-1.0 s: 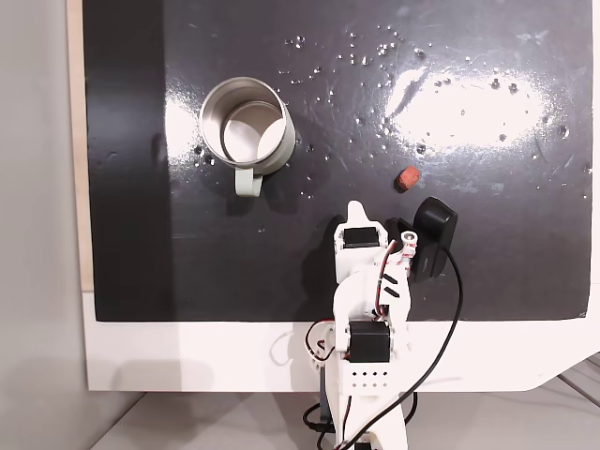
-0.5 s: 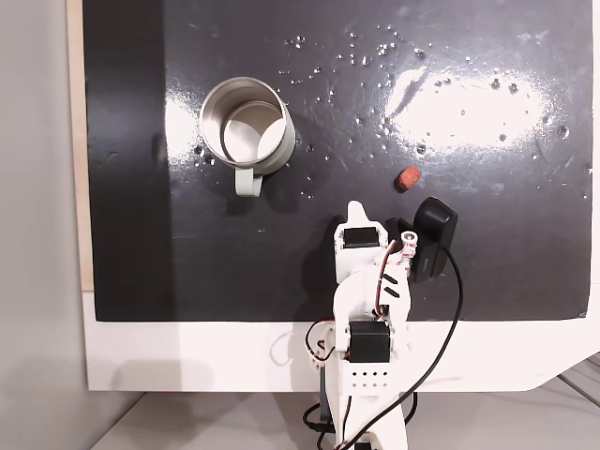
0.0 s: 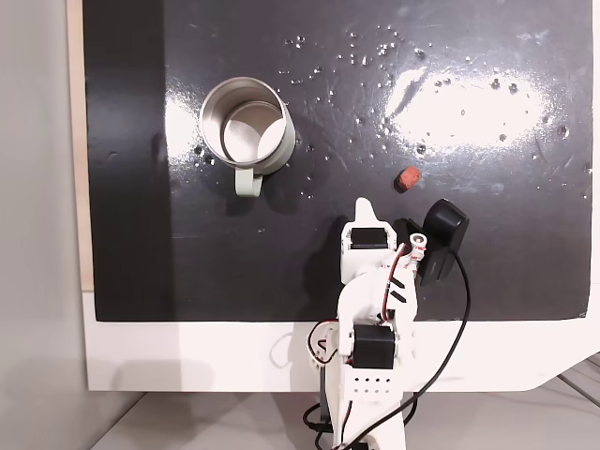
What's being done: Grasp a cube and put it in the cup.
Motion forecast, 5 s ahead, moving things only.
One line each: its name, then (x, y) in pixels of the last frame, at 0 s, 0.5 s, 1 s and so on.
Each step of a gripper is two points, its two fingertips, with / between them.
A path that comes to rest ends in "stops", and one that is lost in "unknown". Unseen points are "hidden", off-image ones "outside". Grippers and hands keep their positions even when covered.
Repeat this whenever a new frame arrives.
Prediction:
gripper: (368, 202)/(368, 202) (395, 178)/(395, 178) (437, 166)/(437, 166) (428, 176)/(428, 176) (425, 179)/(425, 179) (423, 183)/(423, 183) (422, 181)/(452, 151) (418, 181)/(453, 144) (407, 177)/(439, 140) (400, 186)/(429, 150) (398, 191)/(420, 163)

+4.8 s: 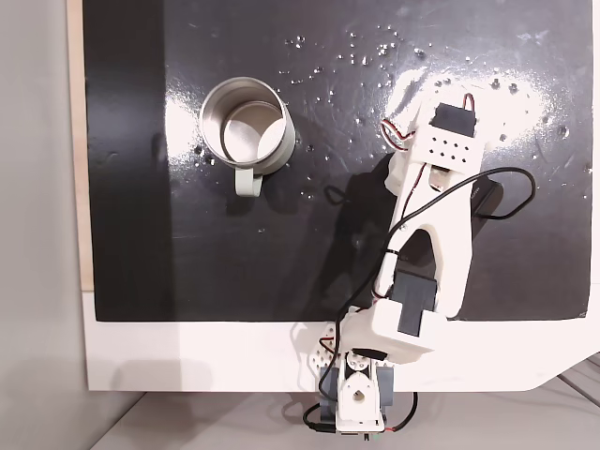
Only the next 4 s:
gripper: (399, 190)/(424, 158) (397, 194)/(409, 178) (398, 193)/(406, 183) (399, 169)/(408, 155) (396, 164)/(405, 148) (332, 143)/(336, 126) (267, 115)/(266, 97) (230, 130)/(226, 114) (230, 130)/(219, 83)

